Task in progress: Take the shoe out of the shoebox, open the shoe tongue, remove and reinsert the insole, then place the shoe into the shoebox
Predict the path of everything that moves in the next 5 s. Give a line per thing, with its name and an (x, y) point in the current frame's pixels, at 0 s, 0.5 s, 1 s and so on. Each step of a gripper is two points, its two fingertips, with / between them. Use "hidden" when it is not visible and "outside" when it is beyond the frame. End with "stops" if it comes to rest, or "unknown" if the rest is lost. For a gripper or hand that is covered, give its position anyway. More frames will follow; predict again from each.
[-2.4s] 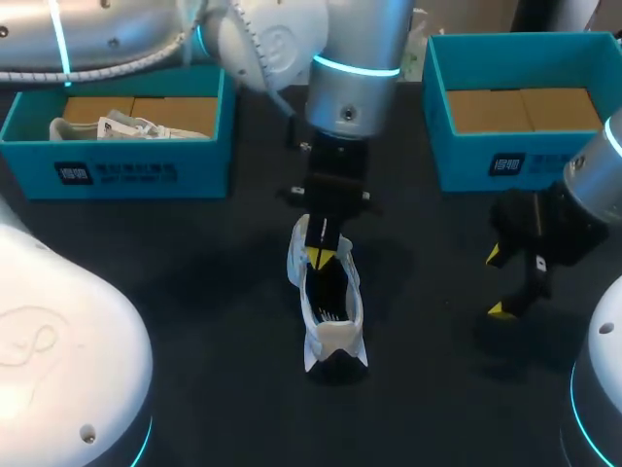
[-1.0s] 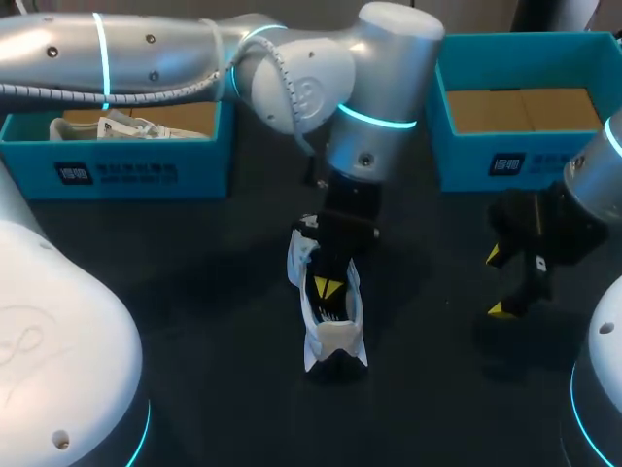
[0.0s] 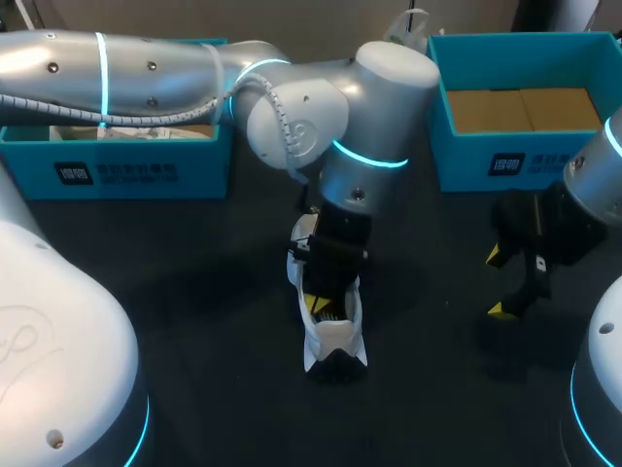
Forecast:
robot's left gripper: (312, 309)/(312, 309) (309, 319)/(308, 318) (315, 317)/(315, 317) (316, 328)/(315, 327) (325, 328)/(324, 328) (328, 339)/(327, 339) (332, 327)/(331, 327) (329, 310)/(328, 310) (329, 306)/(328, 306) (339, 304)/(311, 304) (349, 299)/(296, 302)

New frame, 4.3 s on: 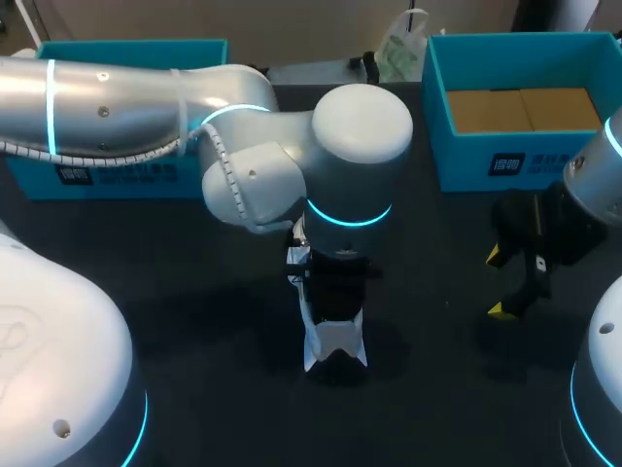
robot's left gripper: (331, 306)/(319, 306) (349, 301)/(298, 302) (350, 293)/(296, 296) (346, 291)/(292, 295) (346, 277)/(293, 283) (349, 279)/(296, 282) (347, 270)/(294, 275) (349, 249)/(296, 257) (337, 210)/(296, 218) (325, 229)/(307, 230) (326, 271)/(309, 271)

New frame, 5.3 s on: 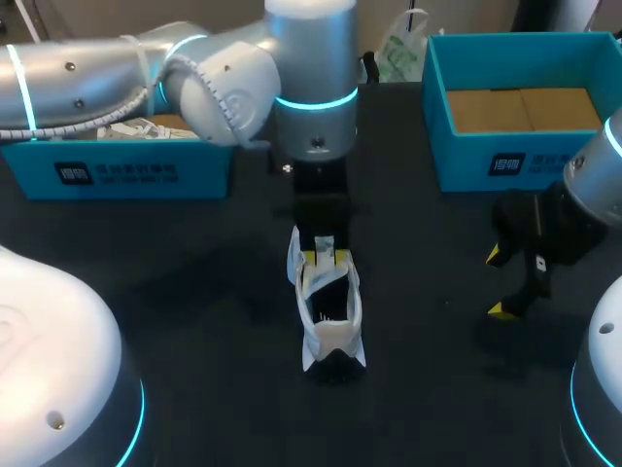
robot's left gripper: (334, 262)/(316, 263) (340, 286)/(322, 286) (333, 277)/(315, 278) (339, 267)/(316, 270) (339, 245)/(284, 260) (341, 249)/(296, 277) (335, 268)/(311, 311) (337, 279)/(319, 326) (339, 304)/(337, 356) (334, 314)/(339, 366) (334, 328)/(342, 378)

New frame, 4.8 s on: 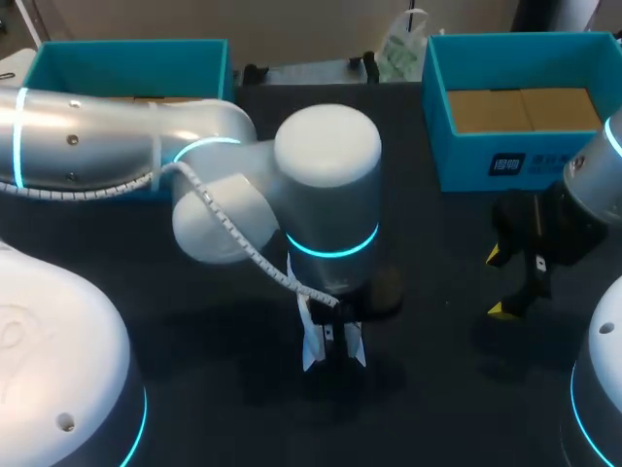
white sneaker: (328, 296) (328, 296) (328, 296) (325, 288) (322, 254) (302, 191) (279, 133) (278, 112) (259, 88) (201, 53) (144, 23)
robot's left gripper: (333, 323)/(340, 374) (335, 331)/(343, 379) (334, 340)/(340, 373) (334, 354)/(335, 363) (334, 322)/(334, 331) (306, 247)/(306, 254) (274, 173)/(274, 179) (275, 161)/(275, 167) (262, 126)/(261, 133) (196, 91)/(196, 97) (137, 60)/(136, 65)

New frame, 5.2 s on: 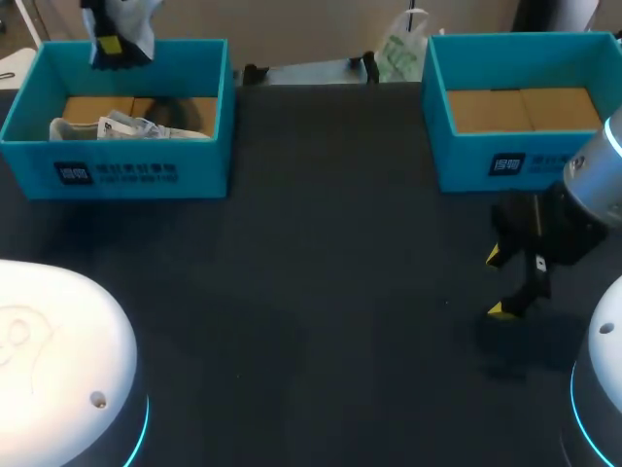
white sneaker: (126, 15) (105, 5) (100, 5) (103, 6) (115, 16) (121, 23) (118, 30) (116, 36) (111, 63) (111, 64) (120, 64)
robot's left gripper: (116, 47)/(115, 52) (92, 31)/(90, 35) (66, 26)/(61, 30) (62, 25)/(56, 29) (48, 34)/(39, 37) (44, 35)/(34, 36) (37, 38)/(27, 38) (36, 43)/(27, 42) (31, 65)/(22, 65) (36, 67)/(27, 67) (50, 66)/(41, 65)

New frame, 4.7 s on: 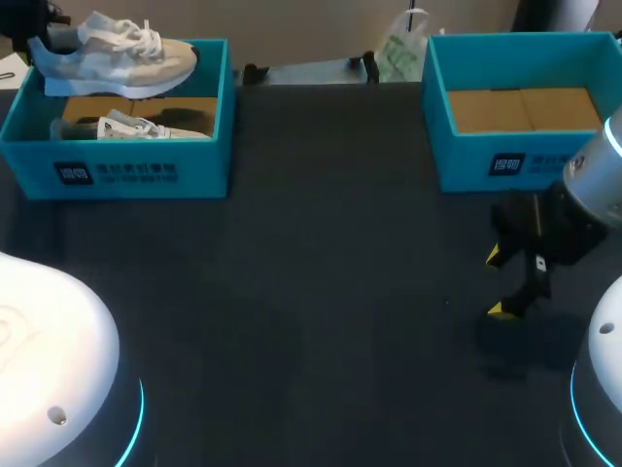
white sneaker: (114, 60) (124, 67) (130, 76) (133, 83) (137, 87) (141, 91) (145, 94) stops
robot's left gripper: (39, 64)/(30, 63) (53, 68)/(44, 68) (59, 76)/(51, 75) (62, 89)/(54, 88) (67, 91)/(59, 90) (74, 94)/(66, 93) (80, 96)/(72, 96) (81, 100)/(74, 99) (89, 101)/(71, 99) (100, 85)/(58, 85) (86, 65)/(41, 69)

